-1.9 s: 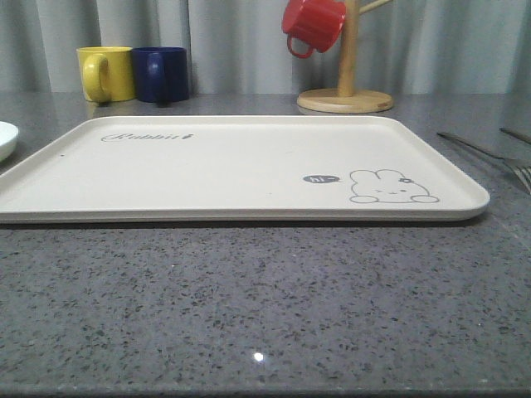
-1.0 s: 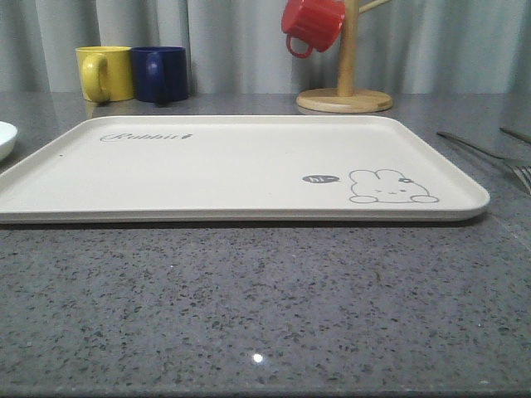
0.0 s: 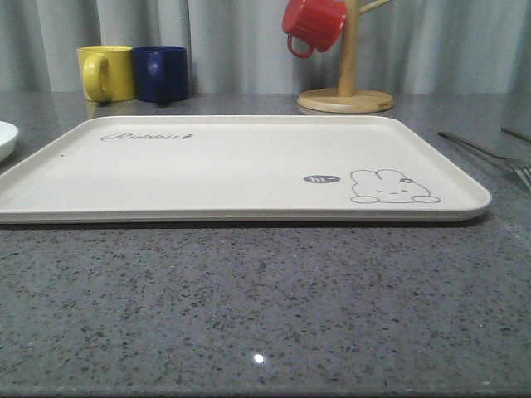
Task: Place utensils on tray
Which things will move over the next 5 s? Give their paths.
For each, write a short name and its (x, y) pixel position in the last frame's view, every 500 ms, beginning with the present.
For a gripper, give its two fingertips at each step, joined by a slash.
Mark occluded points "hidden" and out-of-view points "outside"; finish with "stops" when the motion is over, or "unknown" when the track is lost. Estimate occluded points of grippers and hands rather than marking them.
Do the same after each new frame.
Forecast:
white plate: (5, 140) (5, 140) (5, 140) (9, 136) (43, 70) (98, 112) (130, 151) stops
robot's left gripper: outside outside outside outside outside outside outside/(10, 59) outside outside outside outside

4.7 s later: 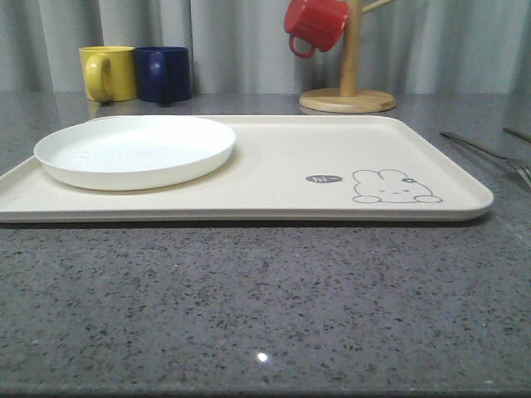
metal fork: (495, 156) (495, 156) (495, 156) (495, 156) (495, 156) (490, 143) (442, 96) (310, 133) (290, 165) stops
robot's right gripper: outside outside outside (491, 93)/outside (452, 147)/(509, 152) (468, 148)/(473, 149) (405, 62)/(411, 63) (279, 120)/(285, 121) (269, 147)/(281, 149) (264, 83)/(304, 87) (418, 29)/(456, 30)

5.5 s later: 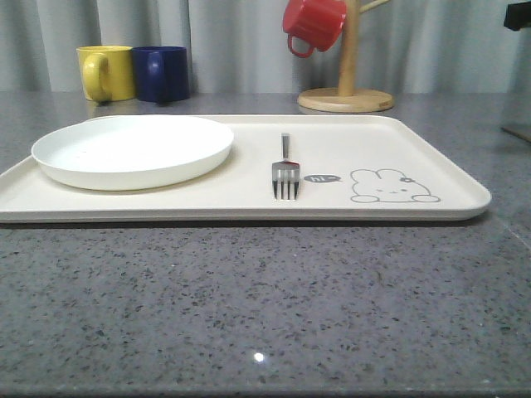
pair of metal chopsticks: (519, 136) (519, 136) (521, 136) (503, 117) (435, 108) (367, 143) (362, 157) (358, 168) stops
robot's right gripper: outside outside outside outside (410, 91)/(425, 92) (345, 149)/(360, 151) (331, 159)/(363, 163) (337, 71)/(378, 70) (520, 55)/outside outside outside

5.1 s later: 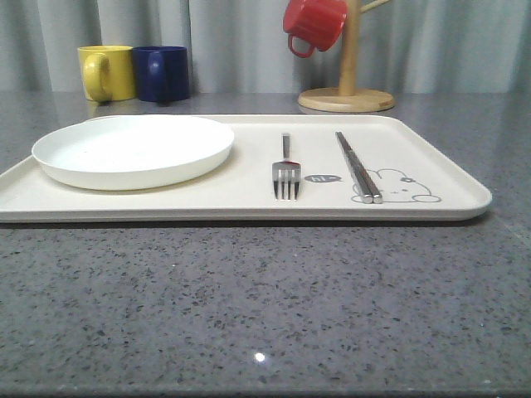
metal spoon: hidden hidden (456, 85) (414, 143) (409, 158) stops
robot's right gripper: outside outside (426, 70)/(431, 71) (383, 134)/(387, 135) (371, 145)/(400, 148) (393, 34)/(432, 40) outside outside outside outside outside

